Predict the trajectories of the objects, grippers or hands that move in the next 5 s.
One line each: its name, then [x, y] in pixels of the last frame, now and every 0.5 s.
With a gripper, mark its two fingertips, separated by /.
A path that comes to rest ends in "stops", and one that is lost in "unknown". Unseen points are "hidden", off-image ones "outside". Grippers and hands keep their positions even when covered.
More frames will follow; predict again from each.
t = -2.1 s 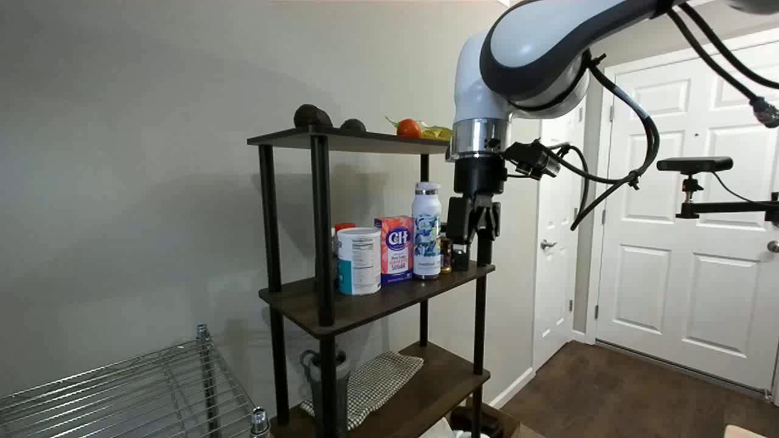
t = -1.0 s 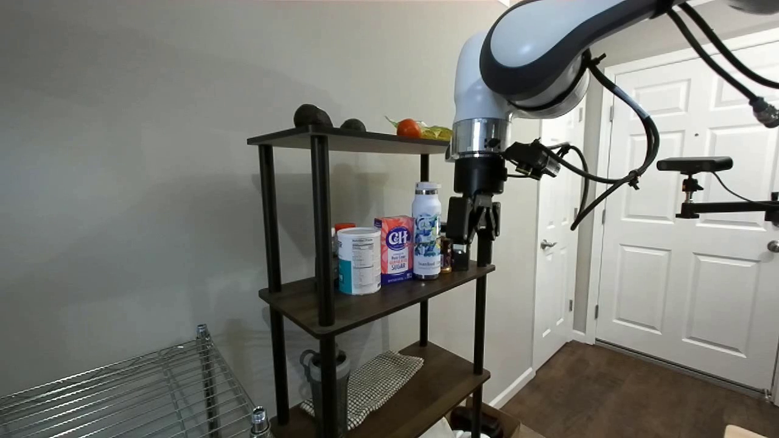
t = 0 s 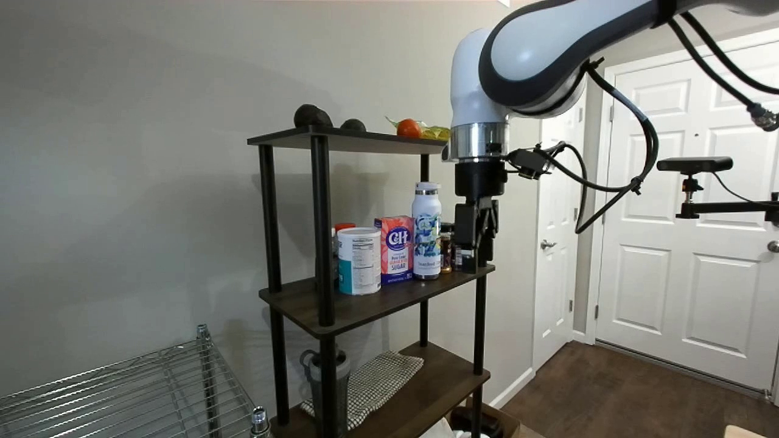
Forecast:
gripper: [487, 260]/[471, 272] [499, 264]/[500, 285] [514, 260]/[534, 284] [492, 266]/[528, 290] [492, 268]/[528, 292] [481, 252]/[519, 273] [456, 245]/[497, 260] [447, 236]/[488, 243] [433, 221]/[474, 222] [433, 217]/[471, 215] [433, 217]/[471, 216]

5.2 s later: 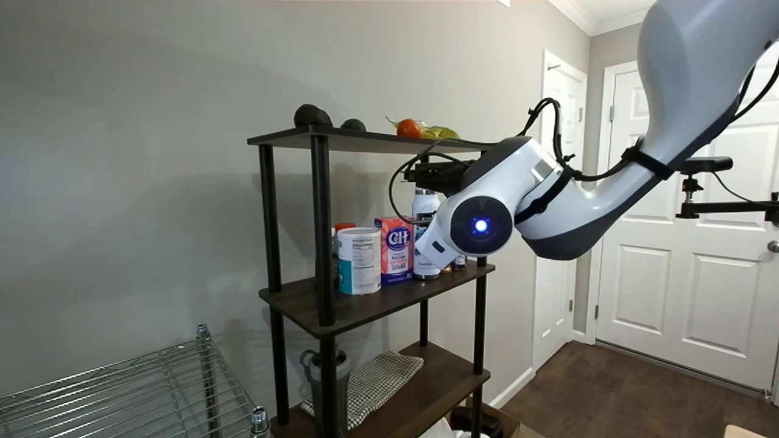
white bottle with blue pattern: [426, 231] [426, 231] [426, 231] [426, 231] [426, 231] [426, 230] [429, 230] [435, 231] [441, 232] [448, 232] [453, 231]
gripper: [431, 216]/[470, 215] [420, 218]/[456, 216] [413, 215]/[447, 213] [416, 214]/[450, 212] [415, 211]/[448, 211] [413, 204]/[439, 206] [413, 204]/[439, 205] [417, 205]/[444, 206] [425, 206]/[453, 206] [434, 205]/[462, 206] [442, 204]/[469, 205]

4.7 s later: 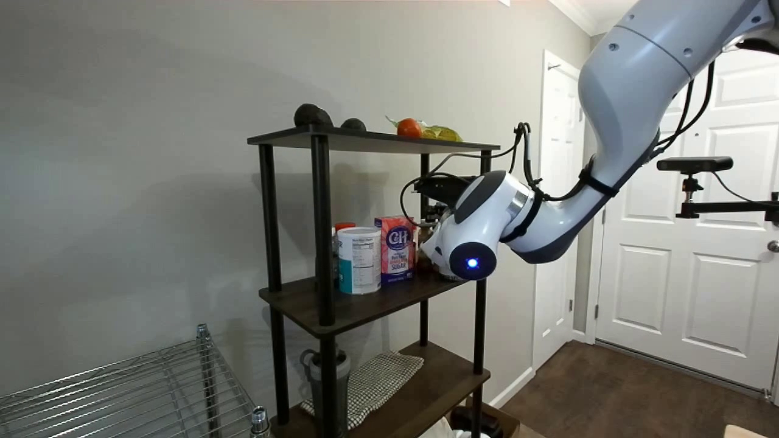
gripper: [439, 205]/[466, 205] [441, 203]/[468, 204] [437, 202]/[464, 202] [437, 201]/[464, 202] [435, 202]/[462, 203] [432, 202]/[460, 203] [428, 203]/[462, 204] [429, 206]/[463, 206] [432, 209]/[468, 209] [424, 211]/[461, 207] [399, 220]/[436, 212]

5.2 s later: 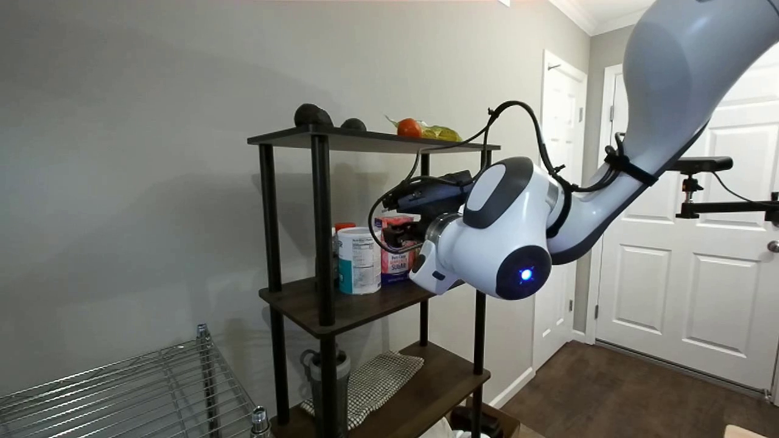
gripper: [390, 225]/[427, 215] [370, 233]/[405, 220] [351, 251]/[385, 237] [337, 254]/[371, 239] [333, 255]/[367, 240] [334, 249]/[369, 236] [327, 249]/[362, 241] [330, 251]/[365, 248] [345, 260]/[379, 258] [357, 257]/[390, 255] [393, 245]/[423, 245]

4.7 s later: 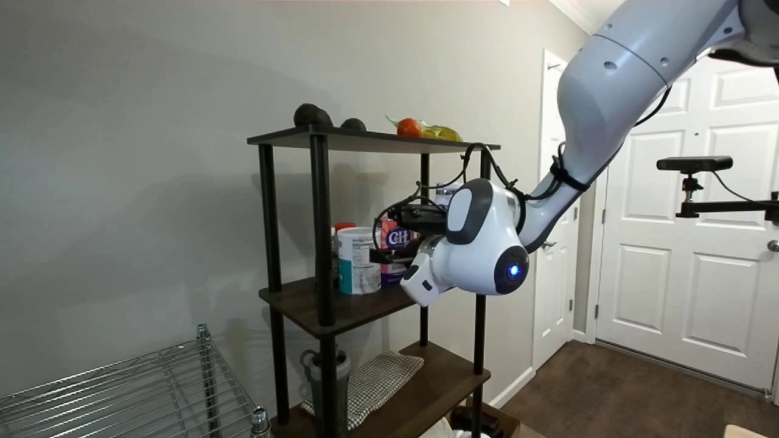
gripper: [371, 253]/[403, 251] [395, 244]/[425, 243] [392, 245]/[422, 244] [380, 244]/[411, 242] [374, 246]/[406, 243] [381, 249]/[413, 246] [389, 257]/[421, 253] [387, 251]/[419, 248] [379, 249]/[411, 245] [376, 249]/[407, 245] [368, 251]/[400, 247]

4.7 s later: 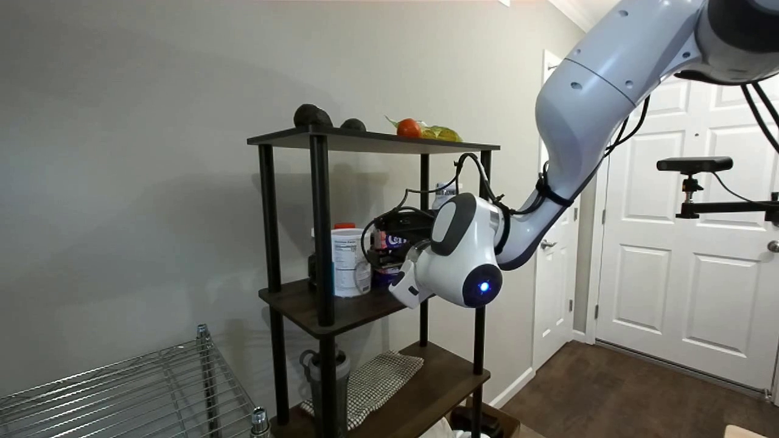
white and teal canister: [348, 263] [343, 263] [337, 264] stops
gripper: [373, 250]/[405, 246] [365, 253]/[397, 249] [359, 254]/[392, 250] [355, 256]/[388, 251] [352, 256]/[386, 251] [352, 257]/[386, 252] [359, 258]/[392, 253] [366, 257]/[399, 253] [369, 253]/[403, 250] stops

